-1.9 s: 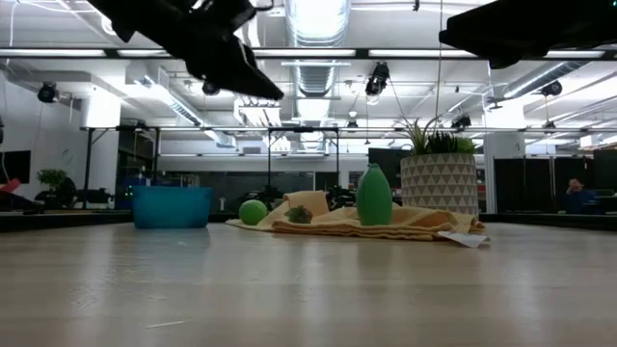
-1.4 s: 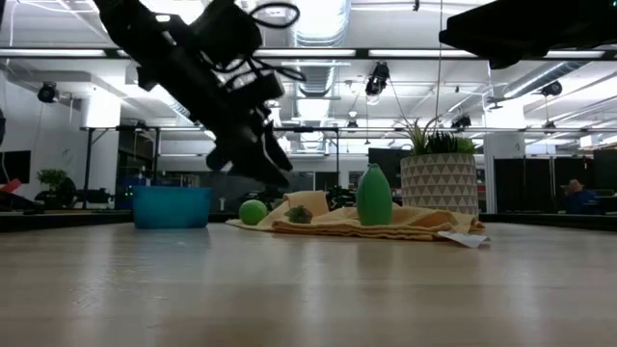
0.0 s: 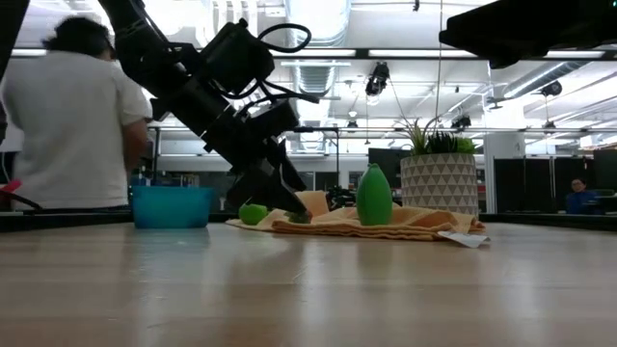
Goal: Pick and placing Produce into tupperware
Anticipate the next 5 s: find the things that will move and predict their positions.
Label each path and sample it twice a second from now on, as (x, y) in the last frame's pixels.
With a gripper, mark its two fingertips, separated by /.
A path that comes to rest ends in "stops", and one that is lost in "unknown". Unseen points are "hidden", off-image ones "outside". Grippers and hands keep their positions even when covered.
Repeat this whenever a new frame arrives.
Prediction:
toy strawberry: (299, 216) (299, 216) (299, 216) (299, 216) (299, 217) (298, 217) (298, 217) (296, 217) (301, 213) (312, 193) (287, 157)
robot's left gripper: (303, 188)/(302, 208) (301, 190)/(302, 209) (300, 192)/(301, 209) (302, 197)/(303, 209) (300, 206)/(302, 218) (300, 204)/(302, 216) (300, 207)/(301, 213) (300, 209)/(301, 211) (303, 207)/(303, 207) (315, 184)/(315, 184) (288, 140)/(288, 140)

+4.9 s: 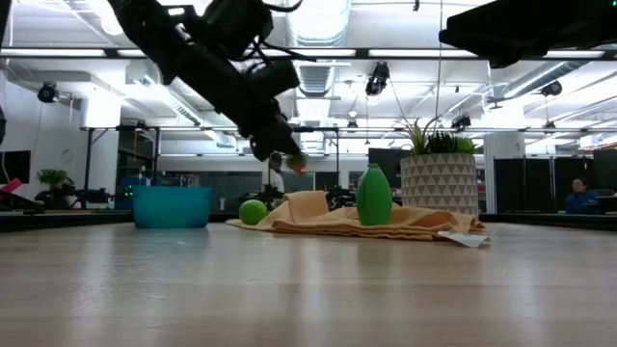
toy strawberry: (297, 162) (248, 136) (203, 124) (182, 162) (181, 183) hidden hidden hidden hidden hidden hidden
robot's left gripper: (298, 150)/(298, 150) (250, 109)/(250, 109) (206, 110)/(206, 110) (188, 149)/(188, 149) (184, 174)/(184, 174) (188, 179)/(188, 179) (189, 177)/(191, 178) (184, 163)/(196, 174) (252, 129)/(256, 127) (304, 87)/(297, 79) (324, 117)/(324, 112)

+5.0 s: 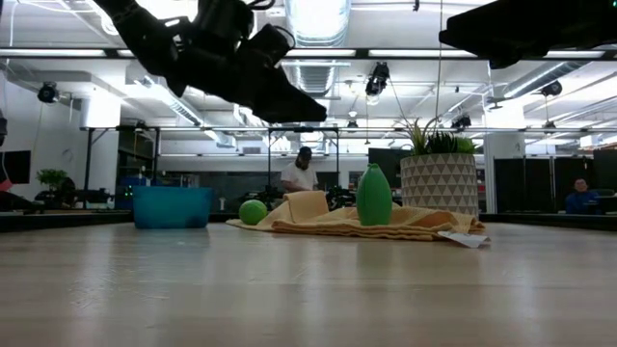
tall green toy vegetable: (374, 196) (374, 196) (374, 196) (374, 196) (374, 196) (374, 196) (374, 196) (374, 196) (376, 191) (367, 173) (324, 141)
robot's left gripper: (324, 117)/(324, 112) (322, 125)/(323, 118) (326, 120)/(326, 112) (350, 136)/(354, 131) (357, 170)/(366, 172) (366, 186)/(378, 188) (375, 186)/(388, 188) (374, 193)/(384, 194) (376, 193)/(383, 193) (376, 167)/(382, 165) (326, 139)/(334, 142)

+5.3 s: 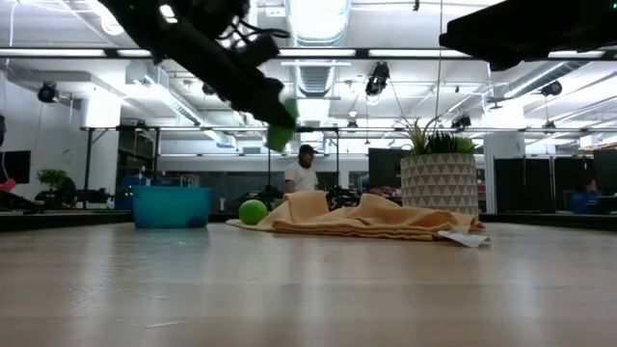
tall green toy vegetable: (282, 125) (221, 124) (190, 166) (180, 190) hidden hidden hidden hidden hidden hidden hidden
robot's left gripper: (284, 119)/(292, 124) (219, 118)/(229, 123) (186, 156)/(198, 163) (177, 184)/(189, 192) (177, 182)/(193, 192) (187, 165)/(209, 173) (247, 107)/(249, 103) (247, 103)/(246, 106) (246, 141)/(230, 155) (230, 159)/(205, 177) (261, 168)/(238, 177)

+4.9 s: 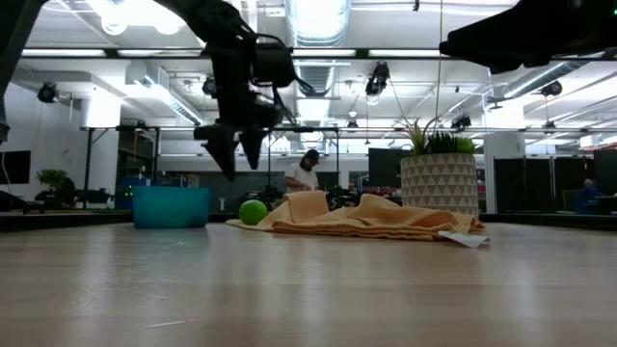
round green lime: (254, 213) (254, 213) (254, 213) (254, 213) (254, 213) (254, 213) (255, 211) (251, 192) (226, 160) (188, 156) (181, 156)
robot's left gripper: (251, 167)/(230, 179) (269, 173)/(244, 187) (262, 192)/(238, 208) (260, 206)/(236, 223) (260, 203)/(236, 220) (257, 205)/(240, 217) (260, 205)/(249, 215) (248, 189)/(238, 200) (226, 153)/(219, 163) (184, 148)/(176, 158) (181, 148)/(172, 160)

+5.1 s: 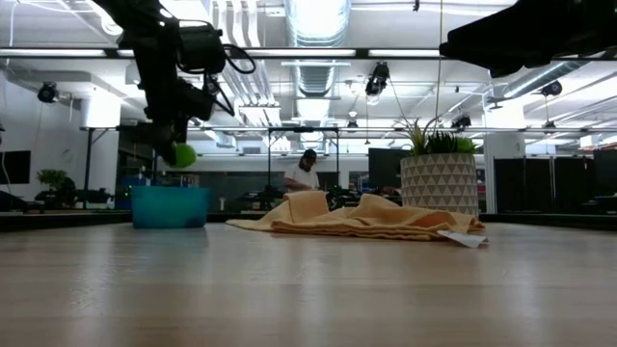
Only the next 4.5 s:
robot's left gripper: (181, 146)/(172, 160) (187, 145)/(179, 161) (247, 9)/outside (186, 54)/(177, 35) (155, 44)/(154, 43) (155, 55)/(155, 55) (156, 66)/(156, 66) (157, 69)/(157, 69) (156, 73)/(156, 73) (151, 67)/(151, 67)
robot's right gripper: (446, 40)/(439, 50) (446, 40)/(439, 50) (446, 40)/(439, 50) (444, 26)/(441, 39) outside (436, 3)/(436, 3) (489, 32)/(489, 32) (487, 40)/(487, 40) (482, 70)/(482, 70) (470, 77)/(470, 77)

